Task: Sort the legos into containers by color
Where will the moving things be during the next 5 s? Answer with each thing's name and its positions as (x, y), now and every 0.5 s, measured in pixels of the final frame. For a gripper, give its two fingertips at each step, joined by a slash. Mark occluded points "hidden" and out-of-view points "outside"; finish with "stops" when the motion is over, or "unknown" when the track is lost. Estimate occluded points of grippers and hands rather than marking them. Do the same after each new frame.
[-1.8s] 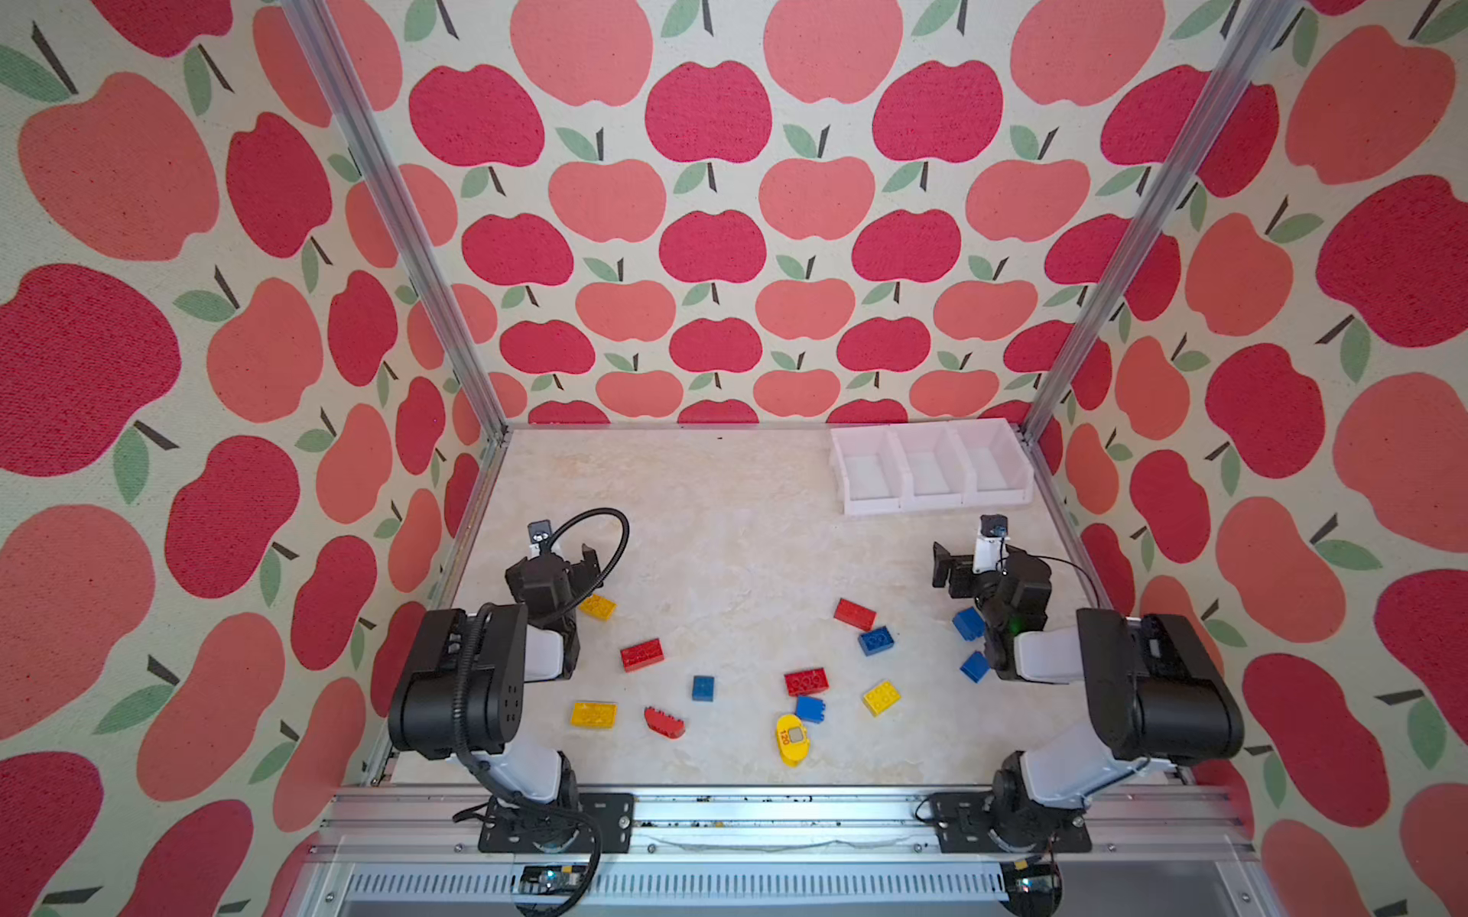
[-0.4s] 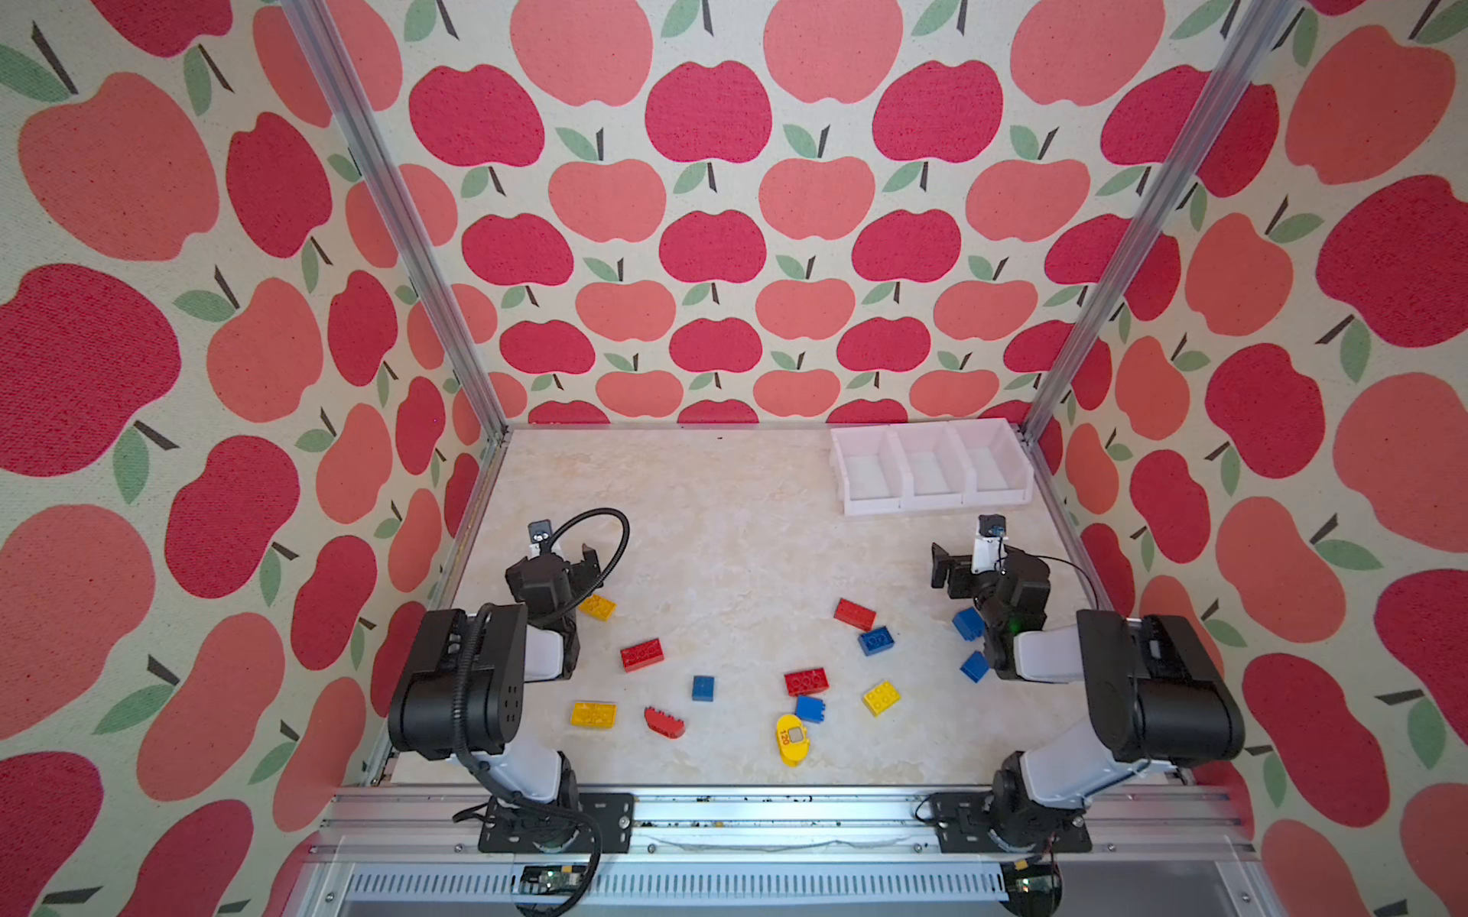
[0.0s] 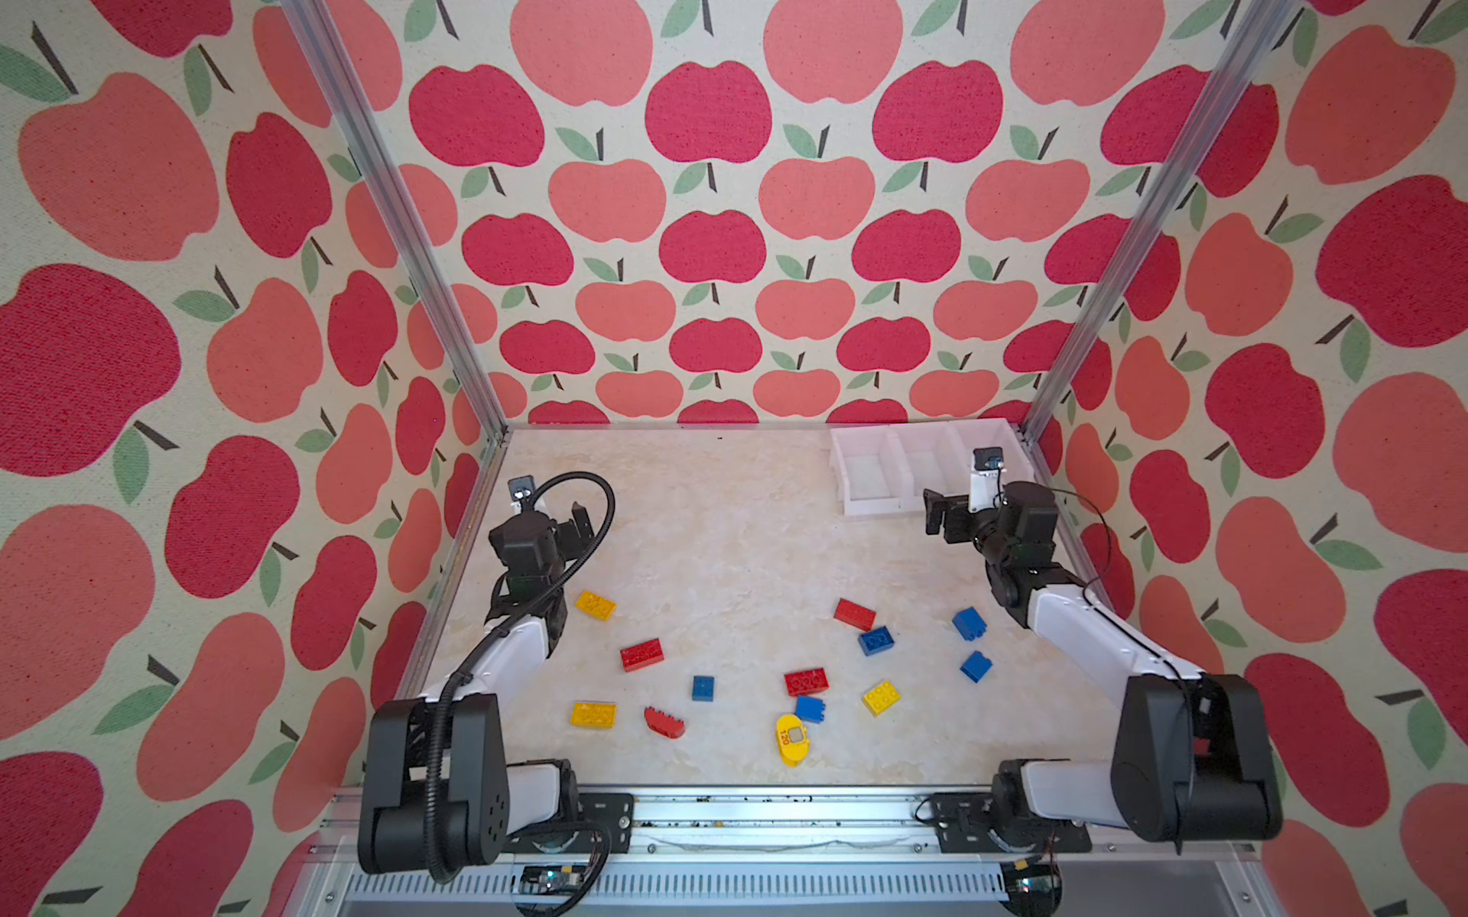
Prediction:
white three-compartment tray: (931, 465) (931, 465) (931, 465) (892, 477) (865, 486) (856, 491) (856, 491) (854, 491) (822, 503) (777, 525) (772, 532)
left gripper: (509, 520)/(580, 511) (557, 550)/(624, 543) (560, 552)/(626, 546) (561, 554)/(628, 547) (563, 556)/(630, 549) stops
right gripper: (929, 497)/(998, 502) (842, 468)/(895, 463) (814, 484)/(851, 475) (772, 510)/(805, 499) (772, 499)/(809, 487) (849, 460)/(894, 453) (877, 480)/(915, 475) (880, 490)/(903, 485) (848, 503)/(869, 499) (800, 528)/(822, 523) (794, 539)/(830, 531)

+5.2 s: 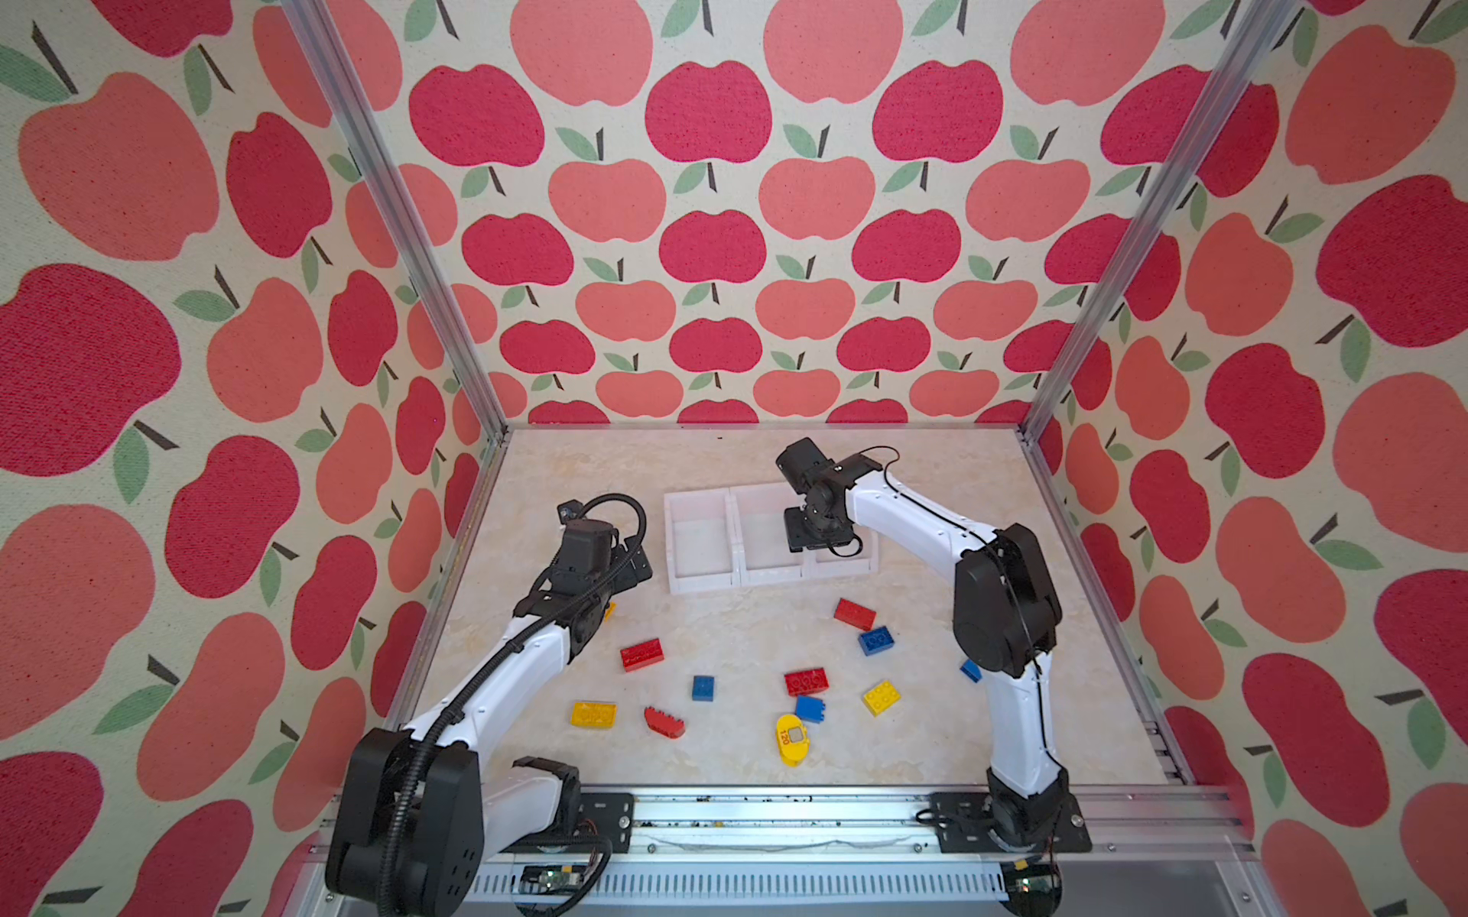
red rectangular brick: (853, 614) (853, 614) (853, 614) (853, 614) (853, 614) (853, 614) hidden (762, 530) (767, 538) stops
left gripper: (576, 562)/(642, 555) (582, 573)/(648, 566) (583, 580)/(649, 573) (580, 578)/(647, 571) (578, 580)/(645, 573) (576, 582)/(643, 575) (575, 583)/(642, 576) (574, 586)/(642, 577) (573, 587)/(642, 578) (580, 589)/(649, 580) (588, 589)/(654, 582)
right gripper: (791, 543)/(833, 534) (841, 583)/(877, 563) (846, 598)/(881, 575) (840, 624)/(872, 596) (842, 628)/(869, 601) (844, 624)/(864, 603) (821, 591)/(839, 570) (762, 543)/(781, 522) (761, 542)/(779, 522) (764, 534)/(796, 509) (832, 536)/(870, 515)

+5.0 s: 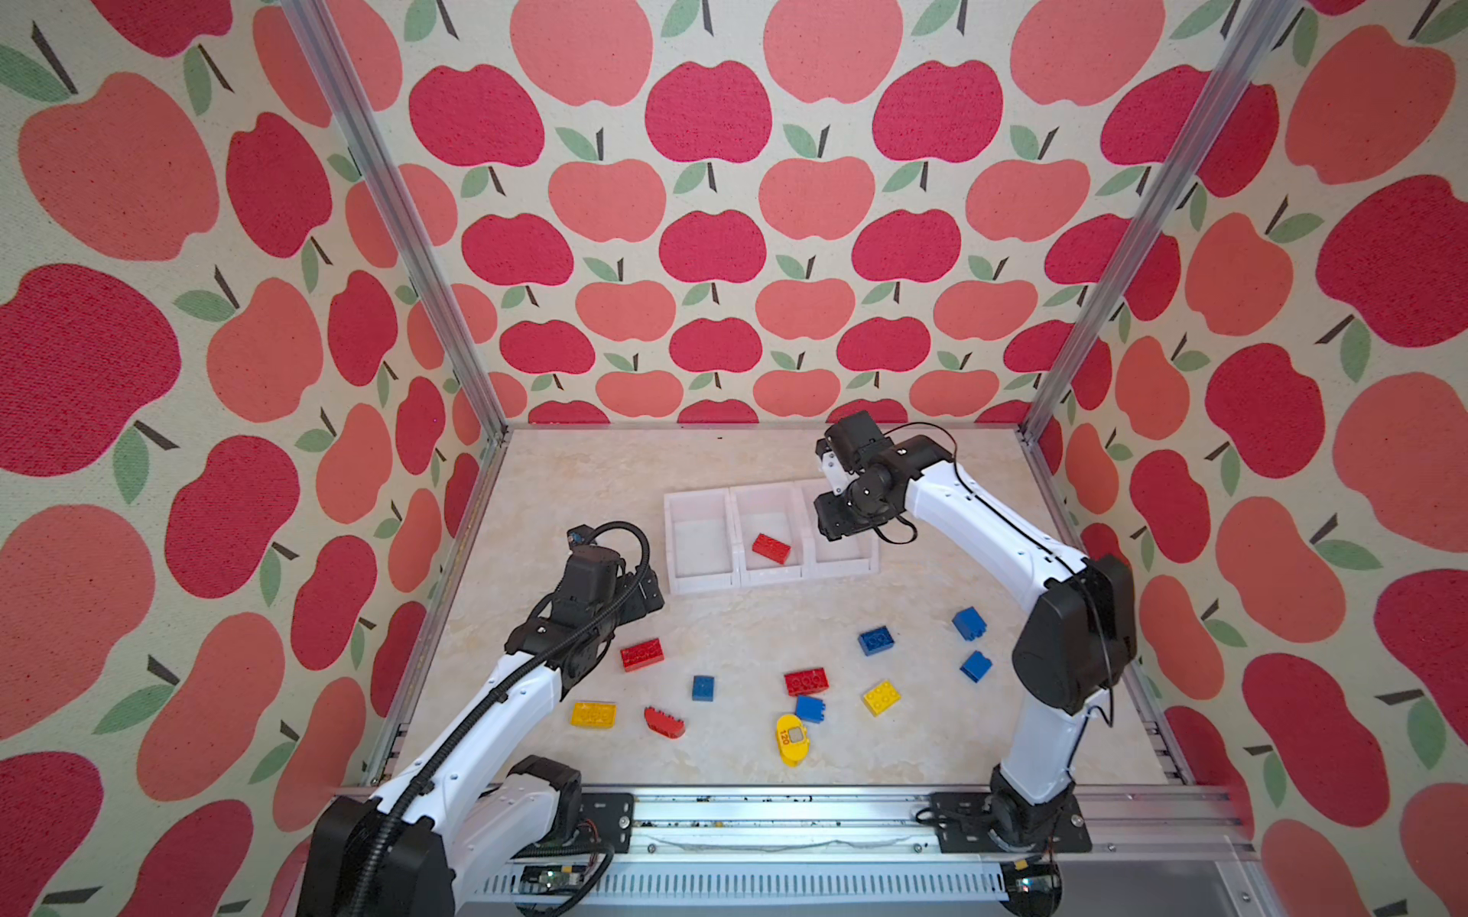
blue square brick: (968, 624) (968, 624) (968, 624) (968, 624) (966, 621) hidden hidden hidden (828, 541) stops
right gripper: (826, 534)/(862, 511) (922, 569)/(975, 571) (947, 594)/(1005, 630) (949, 600)/(997, 635) (948, 600)/(978, 625) (904, 547)/(935, 566) (844, 515)/(878, 524) (827, 531)/(859, 533) (817, 532)/(869, 534) (824, 521)/(879, 523) (831, 516)/(886, 518)

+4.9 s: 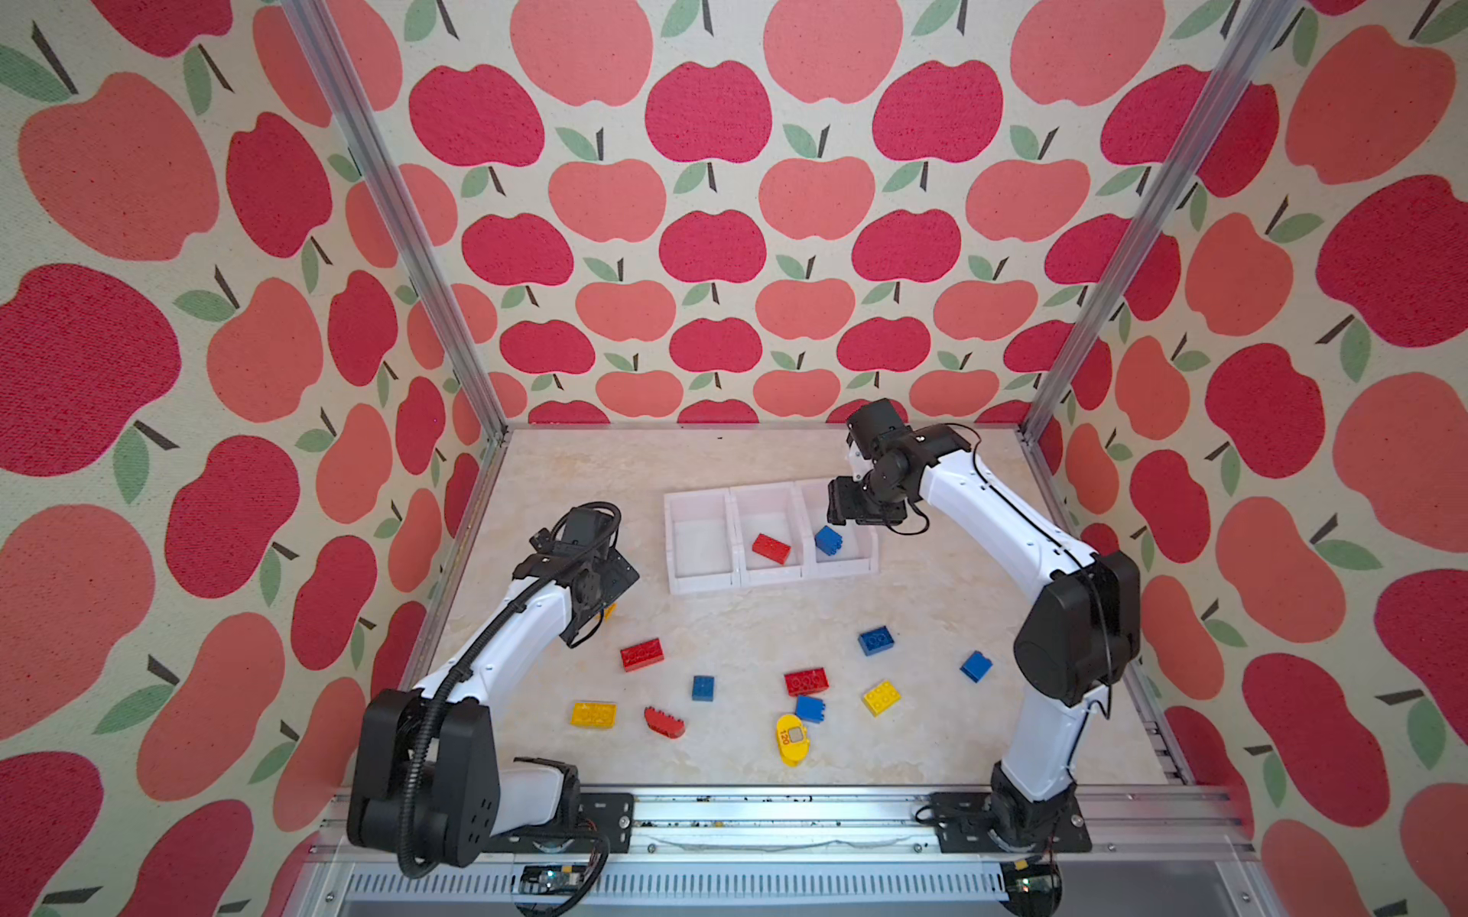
yellow rectangular brick: (594, 605) (594, 605) (594, 605) (596, 605) (598, 602) hidden hidden hidden hidden (685, 546) (684, 546)
left gripper: (573, 610)/(633, 575) (575, 622)/(628, 578) (578, 630)/(623, 581) (585, 623)/(615, 590) (589, 618)/(614, 589) (629, 582)/(657, 562) (679, 541)/(709, 533) (687, 543)/(719, 540) (682, 547)/(722, 543) (671, 548)/(723, 539) (654, 555)/(708, 541)
right gripper: (830, 514)/(885, 516) (834, 523)/(889, 525) (838, 528)/(893, 530) (840, 527)/(895, 529) (841, 531)/(896, 533) (847, 536)/(904, 539) (855, 542)/(915, 547) (862, 548)/(924, 553) (865, 553)/(927, 560) (865, 575)/(926, 579) (863, 611)/(920, 607)

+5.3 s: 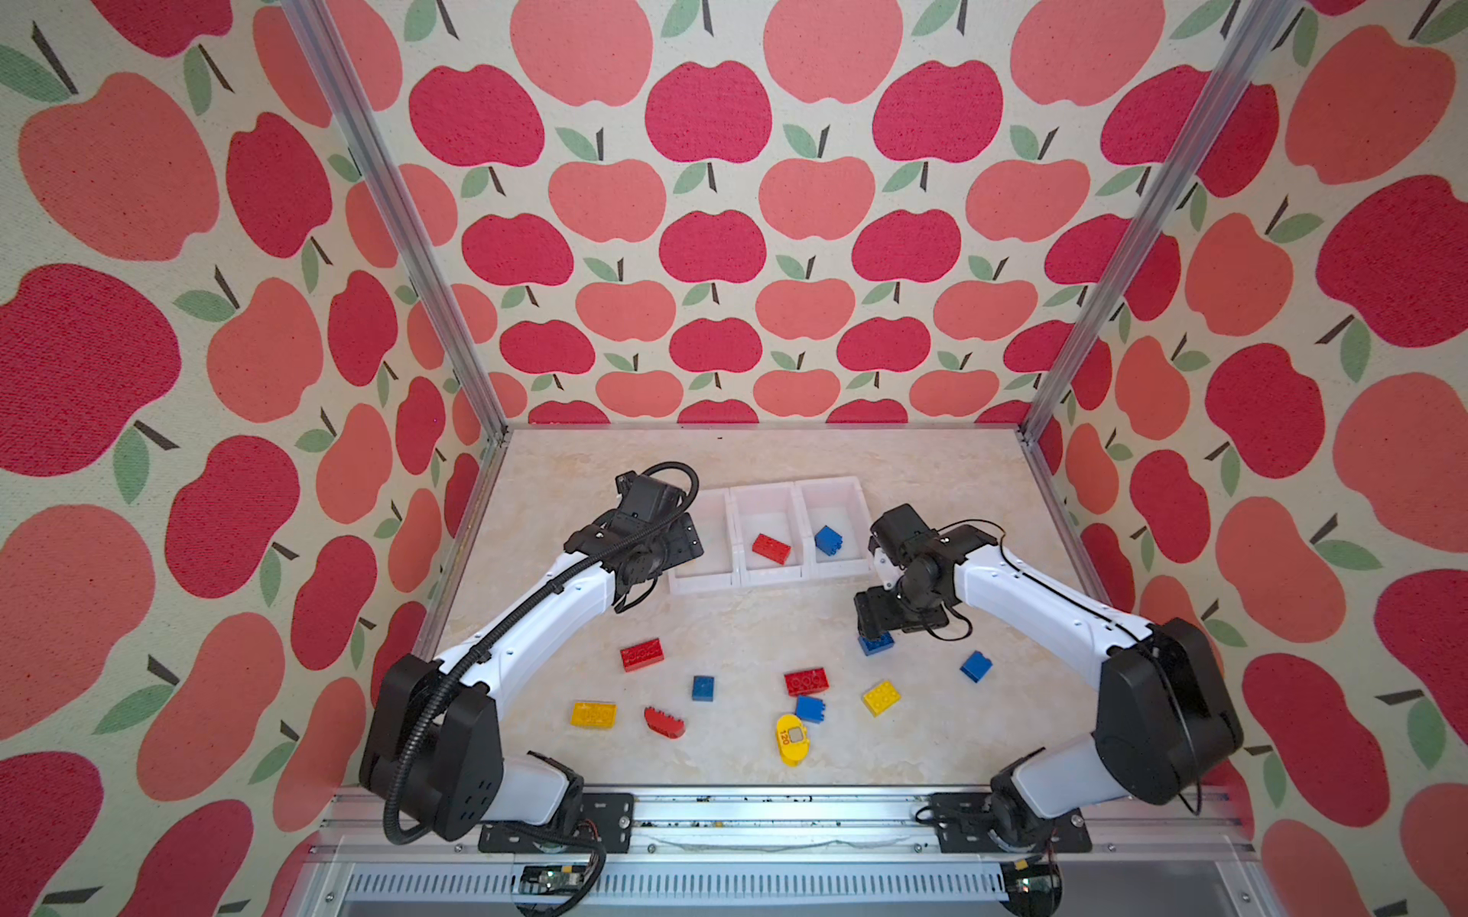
blue rectangular brick: (876, 640) (876, 640) (875, 638) (874, 635) hidden hidden hidden (821, 523) stops
left gripper: (642, 564)/(697, 548) (640, 569)/(695, 552) (636, 571)/(691, 555) (629, 575)/(684, 559) (625, 579)/(680, 563) (619, 587)/(674, 569) (615, 594)/(670, 574) (614, 599)/(669, 578) (608, 617)/(667, 593) (599, 651)/(677, 614) (606, 661)/(682, 625)
right gripper: (860, 628)/(915, 619) (856, 643)/(906, 628) (856, 644)/(899, 629) (858, 640)/(891, 626) (843, 576)/(875, 564) (830, 520)/(862, 514) (816, 508)/(851, 501) (813, 504)/(859, 497) (822, 509)/(868, 502) (837, 534)/(885, 527) (837, 538)/(885, 531)

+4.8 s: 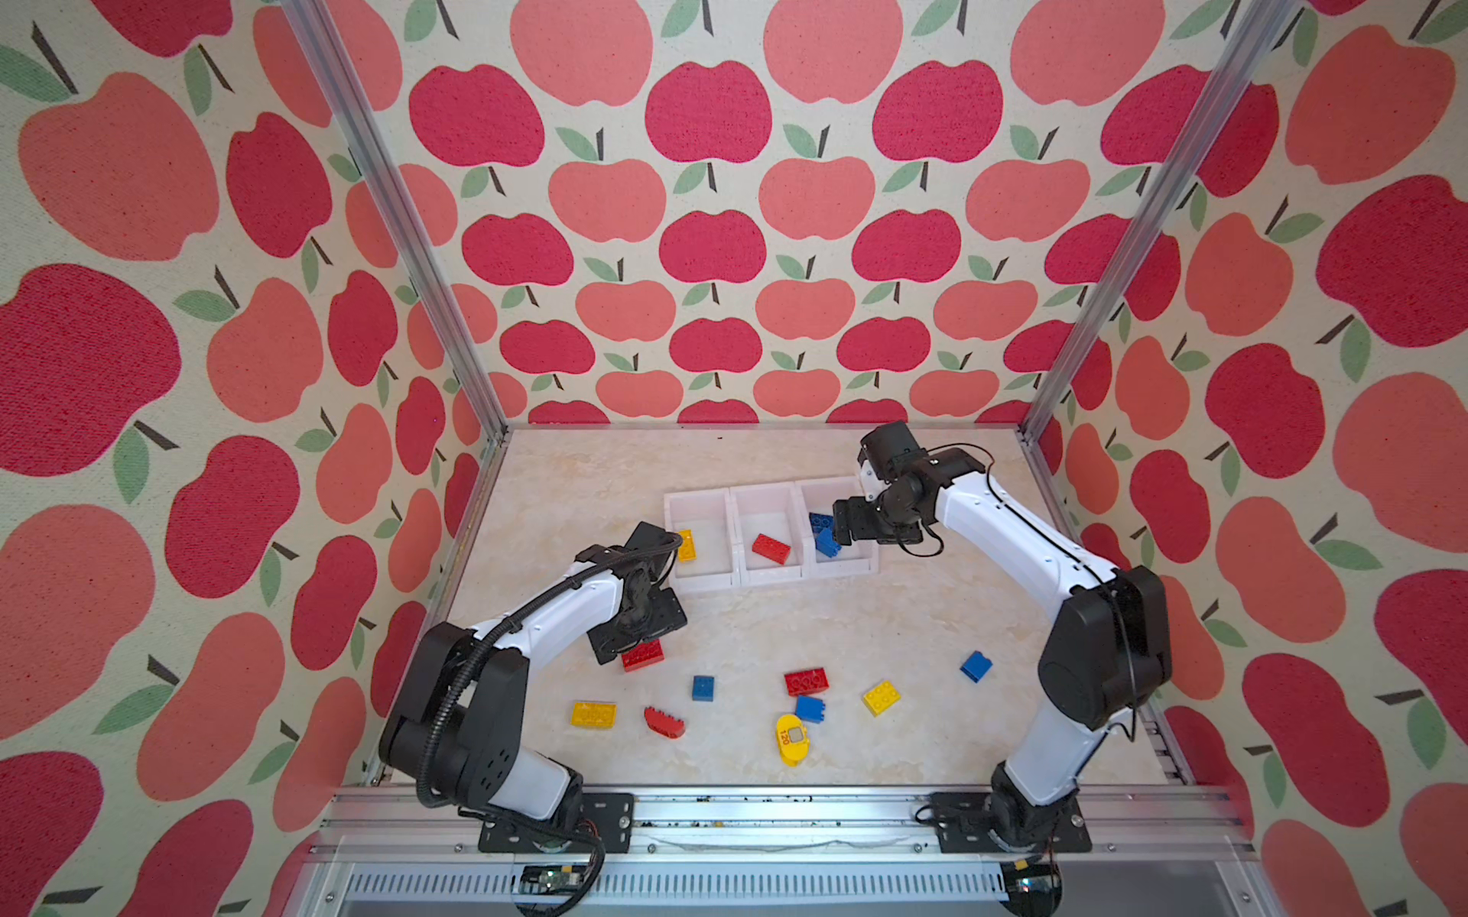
red rectangular brick: (642, 653) (642, 653) (644, 653) hidden hidden hidden hidden (768, 536) stops
left gripper: (603, 658)/(681, 621) (610, 665)/(684, 630) (619, 663)/(671, 641) (645, 639)/(691, 628) (690, 589)/(736, 585) (731, 544)/(776, 543) (739, 533)/(790, 531) (733, 534)/(796, 530) (725, 533)/(789, 528) (708, 544)/(772, 537) (697, 546)/(762, 536)
right gripper: (837, 536)/(885, 530) (837, 541)/(885, 534) (837, 539)/(885, 532) (843, 551)/(893, 545) (854, 564)/(907, 561) (868, 572)/(924, 571) (881, 575)/(938, 577) (901, 585)/(957, 592) (934, 611)/(988, 634) (951, 639)/(1004, 679) (959, 649)/(1000, 683)

